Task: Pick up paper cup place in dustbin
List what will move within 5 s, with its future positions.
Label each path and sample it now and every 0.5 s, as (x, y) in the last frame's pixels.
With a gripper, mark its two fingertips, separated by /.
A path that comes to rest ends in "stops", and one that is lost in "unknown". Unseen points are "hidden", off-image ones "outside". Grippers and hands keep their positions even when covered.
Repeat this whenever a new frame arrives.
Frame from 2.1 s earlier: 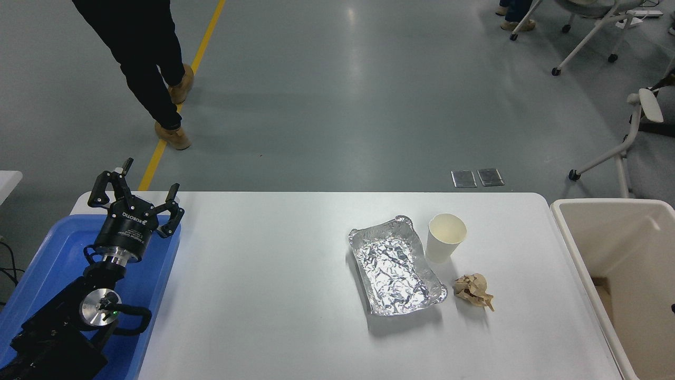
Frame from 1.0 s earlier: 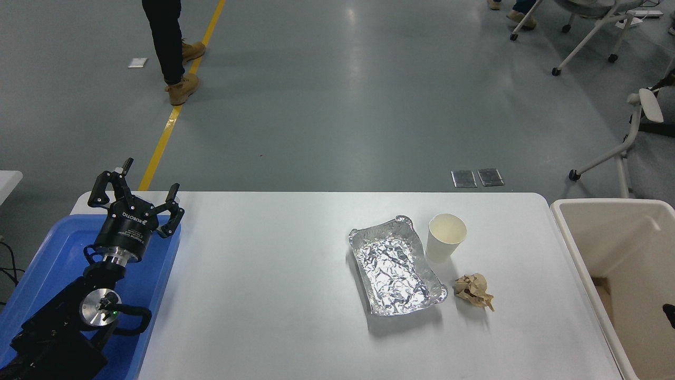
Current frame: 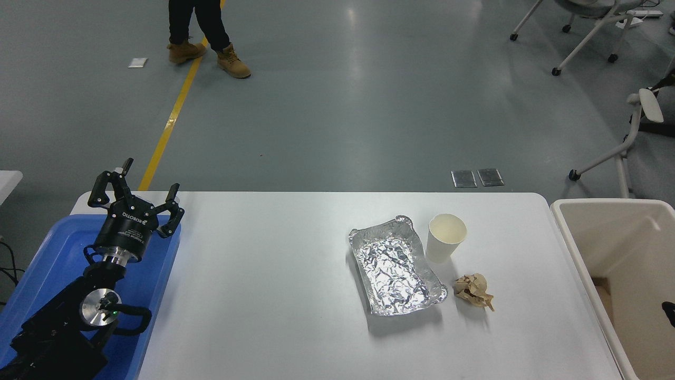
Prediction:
right gripper: outside outside outside (594, 150)/(626, 189) (532, 149)/(580, 174) (491, 176)/(552, 187) (484, 185)/(546, 193) (470, 194)/(527, 200) (449, 210)/(498, 218) (441, 225)/(464, 235) (444, 228)/(457, 238)

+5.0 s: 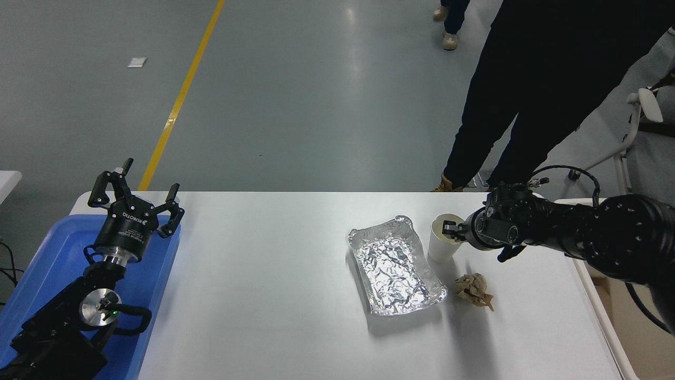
white paper cup: (446, 237) (460, 211) (477, 162) (505, 127) (540, 105) (623, 136) (661, 194) (667, 257) (660, 278) (655, 282) hidden
right gripper: (444, 228)/(457, 239) (455, 201)/(470, 212) (481, 144)/(492, 159) (515, 105)/(524, 123) (552, 85)/(558, 104) (625, 122)/(635, 140) (658, 184)/(668, 205) (656, 249)/(660, 272) (650, 270)/(653, 293) (645, 258)/(652, 297) (619, 206)/(642, 254)

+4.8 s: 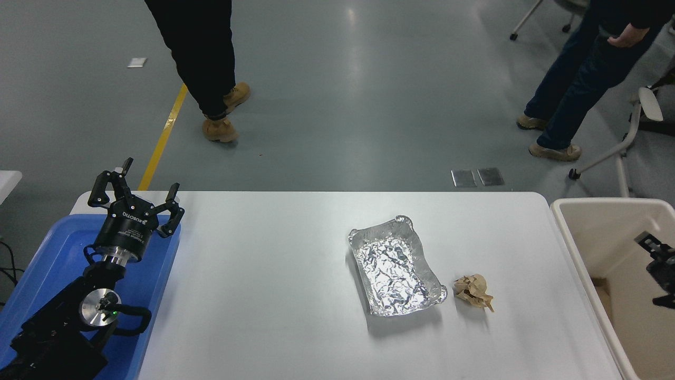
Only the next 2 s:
right gripper: (638, 239)/(654, 302) (593, 161)/(625, 187) (538, 141)/(579, 163) (506, 167)/(559, 183) (487, 184)/(547, 195)

